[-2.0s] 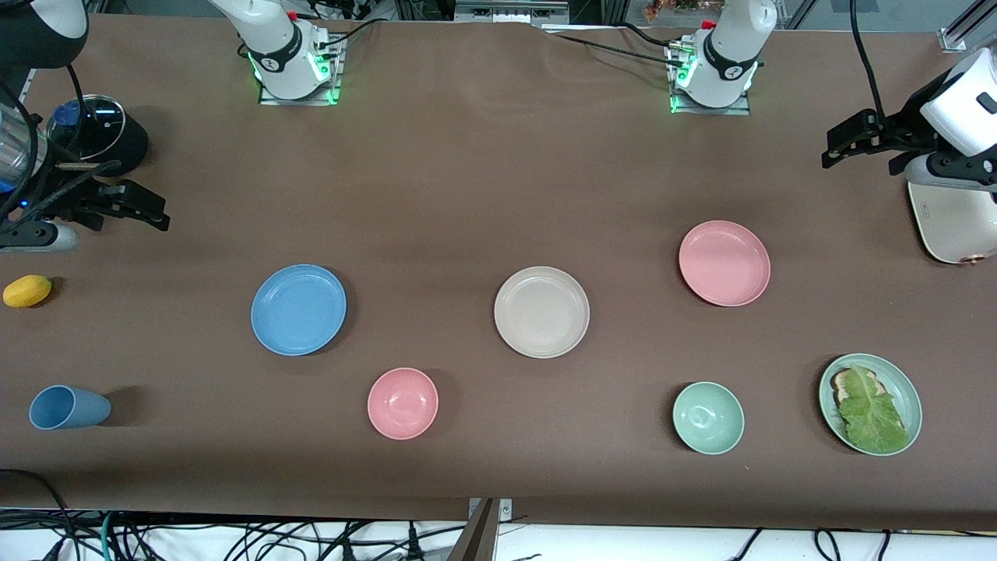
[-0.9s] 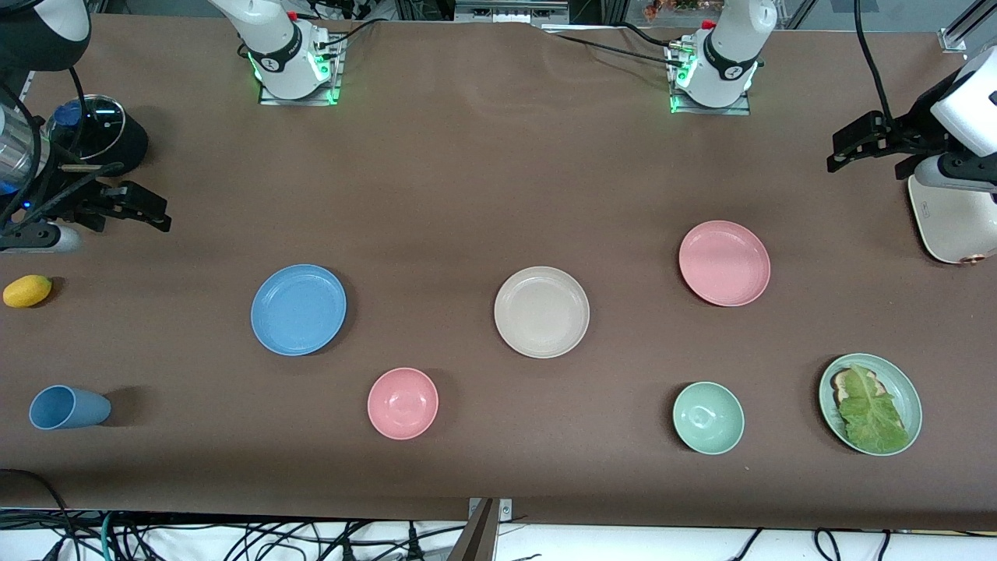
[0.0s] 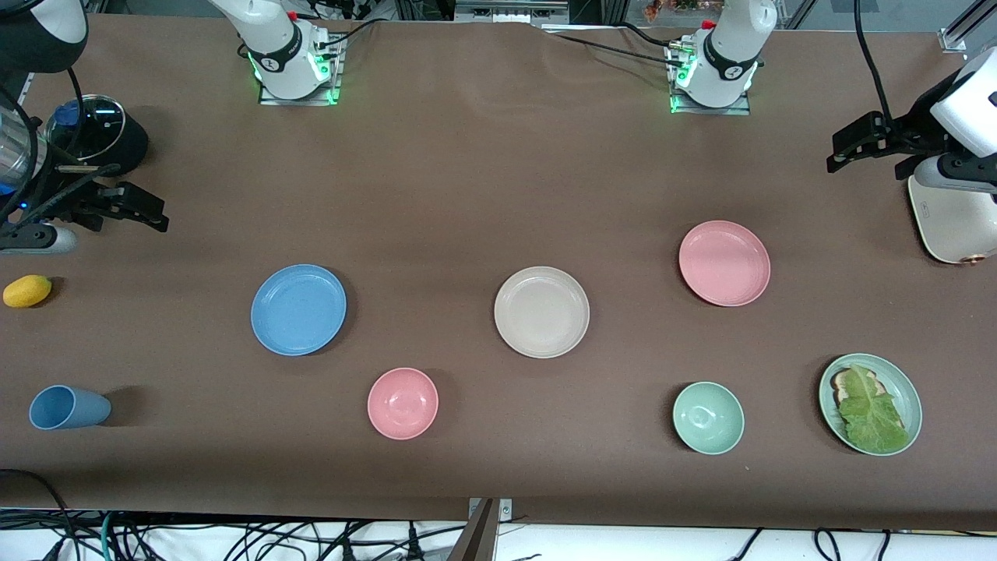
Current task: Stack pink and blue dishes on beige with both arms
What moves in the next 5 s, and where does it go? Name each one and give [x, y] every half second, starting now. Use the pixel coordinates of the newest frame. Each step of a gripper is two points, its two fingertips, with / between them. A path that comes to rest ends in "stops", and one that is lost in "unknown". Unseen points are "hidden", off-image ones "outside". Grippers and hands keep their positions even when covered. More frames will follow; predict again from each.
robot's left gripper: [831, 165]/[894, 172] [826, 171]/[888, 178] [788, 219]/[842, 224] [774, 236]/[826, 242] [791, 238]/[842, 243] [807, 225]/[852, 226] [797, 224]/[835, 228] [780, 238]/[813, 243] [762, 252]/[792, 257] [755, 257]/[784, 262] [752, 258]/[779, 263]

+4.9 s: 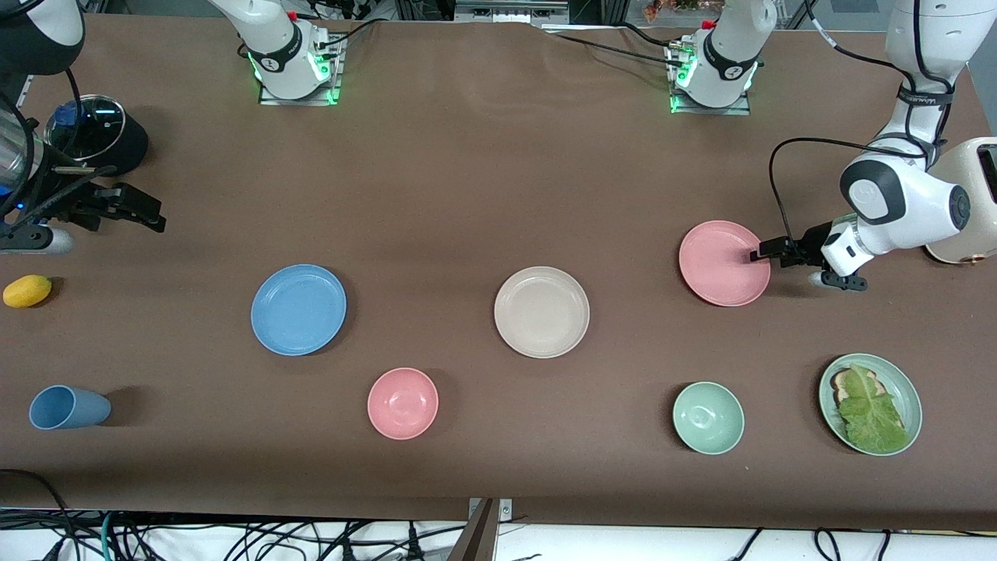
robot's left gripper: [752, 258]/[780, 263] [759, 262]/[768, 263] [763, 263]/[764, 263] [763, 263]/[764, 263] [765, 266]/[765, 266] [772, 270]/[772, 270] [796, 272]/[796, 273] [804, 275]/[805, 275] [806, 269]/[807, 269] [801, 256]/[803, 256] [784, 240]/[806, 242]

